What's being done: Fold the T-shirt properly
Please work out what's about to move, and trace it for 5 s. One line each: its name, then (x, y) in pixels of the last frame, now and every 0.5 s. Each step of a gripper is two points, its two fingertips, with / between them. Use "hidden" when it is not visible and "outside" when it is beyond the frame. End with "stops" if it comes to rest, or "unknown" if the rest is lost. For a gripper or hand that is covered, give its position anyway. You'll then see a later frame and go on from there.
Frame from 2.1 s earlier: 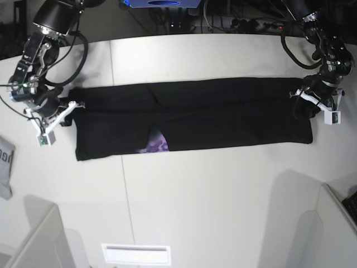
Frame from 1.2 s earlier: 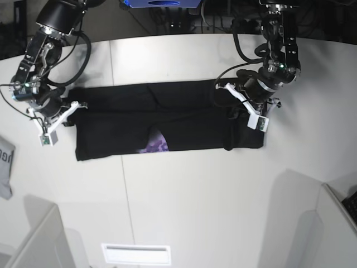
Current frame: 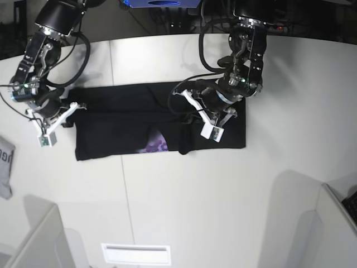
black T-shirt with sun print: (160, 117) (160, 117) (160, 117) (160, 117) (160, 117) (160, 117) (160, 117) (160, 117) (152, 118) (142, 119) (143, 119)
robot's left gripper: (184, 123)/(182, 122) (180, 125)/(178, 124) (180, 125)/(178, 124) (179, 130)/(155, 122) (252, 116)/(252, 116) (307, 94)/(307, 94) (288, 100)/(288, 100) (276, 104)/(276, 104) (252, 117)/(251, 117) (225, 124)/(225, 124) (217, 129)/(217, 129)
robot's right gripper: (71, 129)/(71, 129) (70, 129)/(70, 129) (70, 129)/(70, 129) (71, 129)/(71, 129) (83, 142)/(57, 141) (91, 139)/(70, 135) (97, 133)/(76, 129) (92, 130)/(85, 128) (90, 135)/(89, 135) (73, 135)/(71, 135) (82, 146)/(80, 146)

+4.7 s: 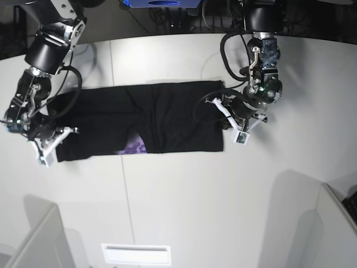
black T-shirt with sun print: (138, 119) (147, 119) (155, 119) (167, 121) (176, 121) (181, 120) (181, 119) (182, 119) (182, 119) (183, 118) (185, 118)
robot's left gripper: (219, 128)/(219, 128) (217, 129)/(217, 129) (218, 128)/(218, 128) (222, 127)/(221, 127) (222, 127)/(222, 127) (223, 126)/(222, 126) (224, 125)/(223, 125) (234, 116)/(234, 116) (270, 103)/(270, 103) (272, 99)/(272, 99) (274, 101)/(274, 101)
robot's right gripper: (70, 140)/(68, 140) (91, 148)/(90, 148) (116, 149)/(114, 149) (153, 153)/(151, 153) (184, 148)/(182, 149) (204, 134)/(202, 135) (218, 125)/(216, 126) (217, 132)/(215, 132) (214, 128)/(212, 128) (214, 132)/(212, 133) (223, 129)/(204, 135)

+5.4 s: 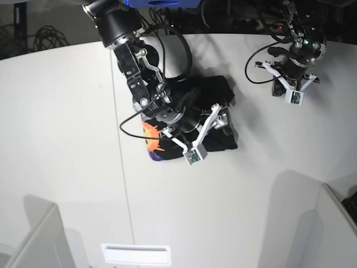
black T-shirt with sun print: (186, 117) (186, 117) (186, 117) (186, 117) (186, 117) (185, 117) (177, 113) (167, 108) (163, 106) (157, 99) (148, 93)
robot's left gripper: (273, 96)/(273, 96) (266, 108)/(266, 108) (267, 127)/(240, 123) (238, 123)/(215, 122) (222, 126)/(203, 126) (213, 117)/(210, 117) (195, 122)/(193, 120) (184, 127)/(183, 124) (177, 126)/(177, 123) (161, 118)/(162, 115) (151, 117)/(152, 114)
robot's right gripper: (230, 136)/(204, 144) (170, 145)/(170, 145) (137, 138)/(136, 138) (136, 135)/(135, 135) (135, 134)/(135, 134) (131, 134)/(131, 134) (93, 117)/(92, 117) (67, 96)/(67, 96) (69, 79)/(69, 79) (74, 77)/(74, 76) (77, 72)/(77, 71)

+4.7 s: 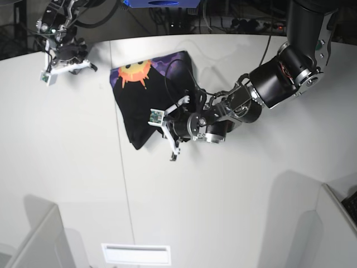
black T-shirt with sun print: (154, 96) (144, 90) (139, 88) (141, 89) (144, 89) (149, 93) (151, 94) stops
robot's left gripper: (160, 119)/(161, 116) (144, 112)/(145, 109) (139, 110)/(140, 107) (136, 132)/(142, 108) (121, 172)/(126, 141) (175, 209)/(168, 195) (254, 173)/(254, 173) (254, 101)/(254, 101) (254, 58)/(254, 58) (251, 20)/(251, 20) (246, 1)/(246, 1)
robot's right gripper: (74, 76)/(74, 75) (77, 72)/(77, 72) (78, 71)/(78, 71) (78, 71)/(78, 71) (78, 71)/(78, 71) (104, 74)/(103, 74) (102, 75)/(102, 75) (82, 86)/(82, 86) (77, 62)/(76, 62) (89, 24)/(89, 24) (90, 0)/(90, 0)

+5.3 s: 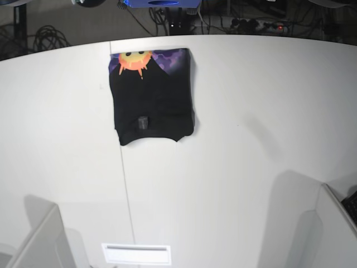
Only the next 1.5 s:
robot's left gripper: outside outside (221, 9)/(221, 9) (222, 14)/(222, 14)
robot's right gripper: outside outside (116, 11)/(116, 11) (120, 16)/(119, 16)

